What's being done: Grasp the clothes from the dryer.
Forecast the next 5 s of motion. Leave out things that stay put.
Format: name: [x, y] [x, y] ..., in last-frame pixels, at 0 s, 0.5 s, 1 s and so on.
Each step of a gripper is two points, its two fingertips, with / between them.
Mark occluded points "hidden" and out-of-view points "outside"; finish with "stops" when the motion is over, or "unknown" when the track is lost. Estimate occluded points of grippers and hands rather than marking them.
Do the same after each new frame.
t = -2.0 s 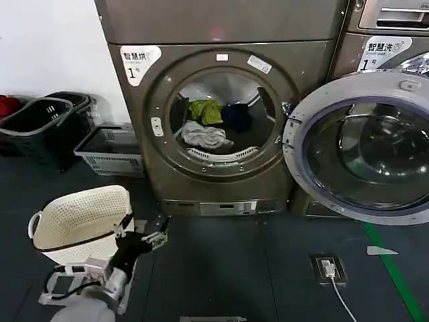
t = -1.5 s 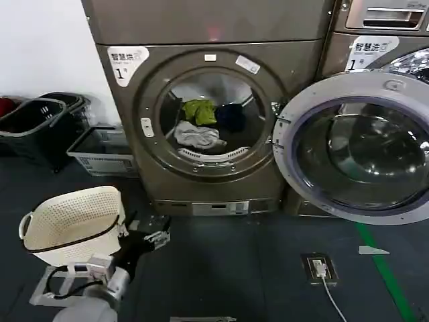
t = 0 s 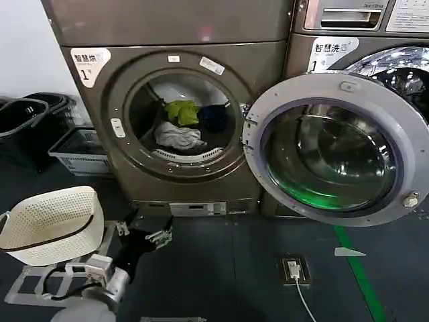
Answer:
gray garment: [179, 137] [178, 139] [177, 143] [176, 148] [175, 154] [173, 161] [170, 169] [168, 177] [166, 184] [164, 193] [163, 200]
black robot gripper: [139, 208]/[172, 215] [141, 205]/[175, 213] [141, 203]/[176, 211] [141, 201]/[176, 210] [141, 200]/[177, 209] [143, 199]/[178, 208] [143, 199]/[179, 208] [143, 199]/[179, 208] [143, 199]/[179, 208] [144, 199]/[179, 208] [147, 195]/[182, 204]

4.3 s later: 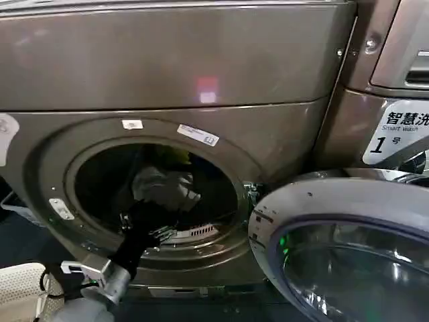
gray garment: [164, 189] [163, 200] [163, 200] [163, 200] [163, 200] [163, 200] [163, 200] [163, 200] [163, 200] [164, 199] [168, 198]
black robot gripper: [143, 199]/[179, 208] [144, 199]/[180, 208] [151, 190]/[186, 199] [160, 175]/[192, 183] [160, 165]/[192, 171] [157, 162]/[187, 166] [153, 165]/[183, 168] [147, 180]/[177, 182] [144, 191]/[170, 194] [149, 195]/[166, 198] [161, 194]/[171, 195]

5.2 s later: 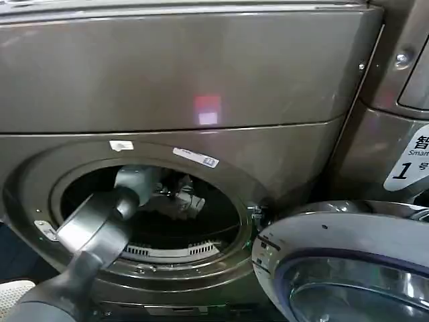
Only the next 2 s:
gray garment: [170, 197] [181, 191] [185, 176] [182, 165] [179, 164]
black robot gripper: [166, 193]/[173, 195] [174, 184]/[179, 186] [177, 168]/[181, 170] [176, 158]/[180, 159] [173, 158]/[177, 160]

